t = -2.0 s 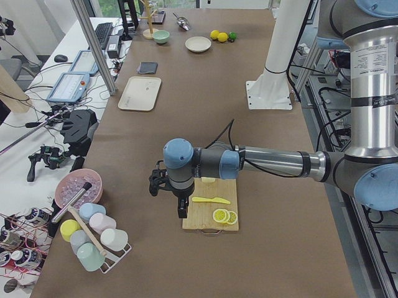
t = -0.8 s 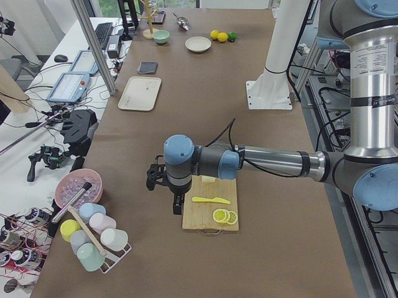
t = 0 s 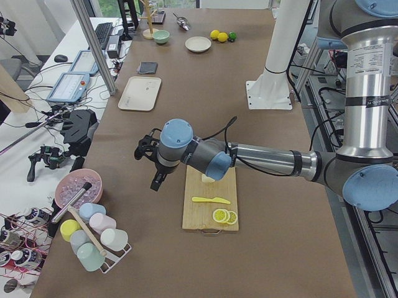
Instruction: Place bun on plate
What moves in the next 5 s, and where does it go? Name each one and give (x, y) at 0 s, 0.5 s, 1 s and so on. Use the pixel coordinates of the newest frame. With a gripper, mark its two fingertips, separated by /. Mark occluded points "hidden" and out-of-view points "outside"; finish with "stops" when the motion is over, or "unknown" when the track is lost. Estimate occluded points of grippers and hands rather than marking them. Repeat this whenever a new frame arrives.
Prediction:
round cream plate: (198, 44) (198, 44) (198, 44) (198, 44) (198, 44) (198, 44) (198, 44) (198, 44) (199, 44) (197, 48) (194, 56)
robot's left gripper: (156, 185)/(167, 166) (157, 166)/(169, 148) (165, 163)/(174, 145) (165, 166)/(175, 149) stops
robot's right gripper: outside outside (202, 7)/(202, 4) (203, 18)/(203, 15) (199, 25)/(199, 22) (196, 32)/(196, 29) (195, 38)/(195, 35) (198, 41)/(198, 40) (199, 41)/(200, 41) (199, 41)/(199, 41) (195, 42)/(195, 42)

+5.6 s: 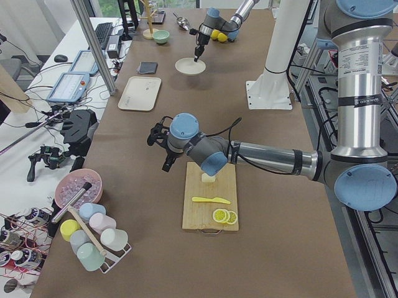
round cream plate: (190, 66) (196, 83) (197, 91) (198, 98) (199, 102) stops
small pale bun: (208, 178) (208, 178) (208, 178) (208, 178) (208, 178) (208, 178) (208, 178) (208, 178) (208, 173) (206, 160) (205, 153)
robot's left gripper: (167, 167)/(177, 150) (168, 168)/(177, 150) (169, 169)/(178, 151) (169, 170)/(178, 152) (173, 171)/(181, 153) (189, 174)/(195, 158) (198, 187)/(203, 171) (202, 185)/(206, 170) (204, 185)/(208, 171) (205, 171)/(206, 168) (195, 135)/(196, 133)
robot's right gripper: (195, 64)/(195, 64) (202, 79)/(203, 79) (206, 88)/(207, 88) (204, 91)/(206, 89) (196, 70)/(202, 66) (188, 43)/(192, 39) (186, 27)/(189, 23) (187, 24)/(190, 20) (187, 24)/(190, 20) (188, 23)/(190, 18) (192, 19)/(195, 14)

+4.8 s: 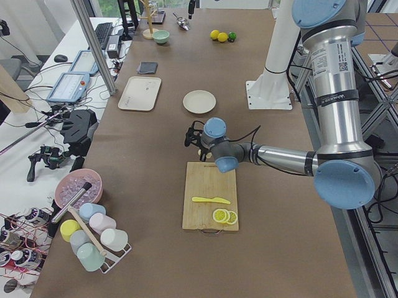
small pale bun: (205, 153) hidden hidden (199, 97) (199, 99) (198, 101) (198, 101) hidden hidden (198, 101) (198, 101)
robot's left gripper: (202, 155)/(203, 153) (196, 117)/(196, 115) (203, 92)/(203, 90) (197, 95)/(197, 94) (195, 101)/(196, 94) (200, 98)/(201, 87) (193, 98)/(195, 87) (172, 112)/(179, 101) (165, 169)/(175, 154) (182, 213)/(190, 192) (186, 222)/(191, 199)
robot's right gripper: (190, 21)/(192, 16) (194, 19)/(197, 14) (195, 19)/(197, 14) (195, 19)/(197, 14) (195, 18)/(197, 13) (197, 16)/(199, 11) (199, 12)/(201, 8) (205, 4)/outside outside outside (212, 0)/outside

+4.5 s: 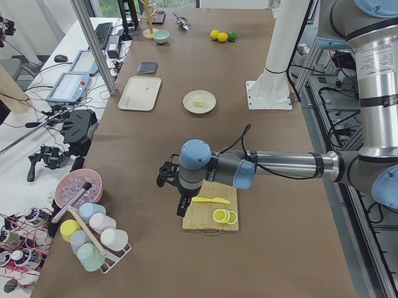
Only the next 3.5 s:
robot's left gripper: (182, 212)/(190, 192) (185, 221)/(191, 199) (193, 230)/(197, 206) stops

